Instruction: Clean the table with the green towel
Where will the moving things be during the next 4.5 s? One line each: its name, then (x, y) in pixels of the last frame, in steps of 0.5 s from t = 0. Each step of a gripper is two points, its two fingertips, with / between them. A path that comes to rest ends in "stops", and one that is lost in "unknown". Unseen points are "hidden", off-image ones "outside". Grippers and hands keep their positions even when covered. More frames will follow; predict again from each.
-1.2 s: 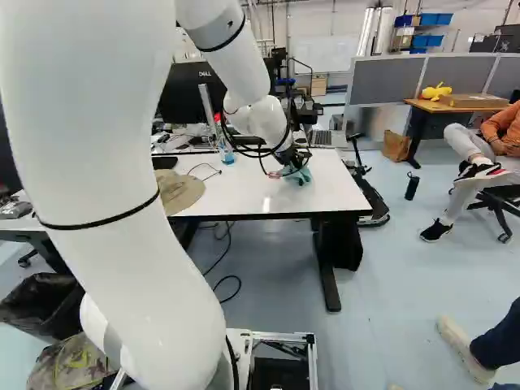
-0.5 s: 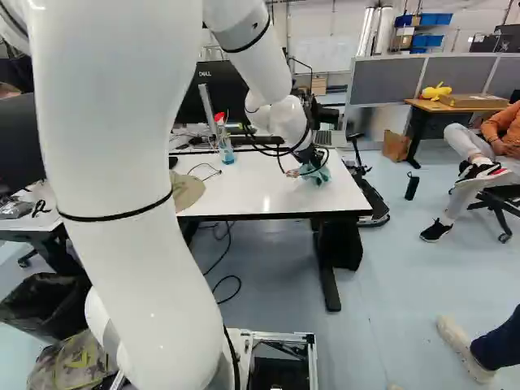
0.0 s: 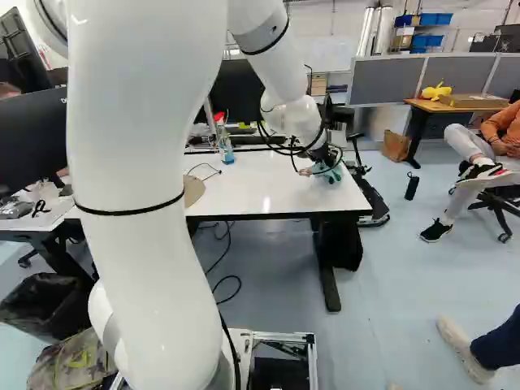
green towel: (327, 172) (325, 179) (324, 183) stops
robot's right gripper: (328, 169)/(333, 171) (326, 168)/(337, 171) (315, 164)/(347, 172) (314, 164)/(346, 172) (306, 164)/(339, 171) (292, 165)/(324, 171) (271, 168)/(303, 173) (248, 174)/(282, 177) (233, 181)/(268, 182) (224, 186)/(260, 186)

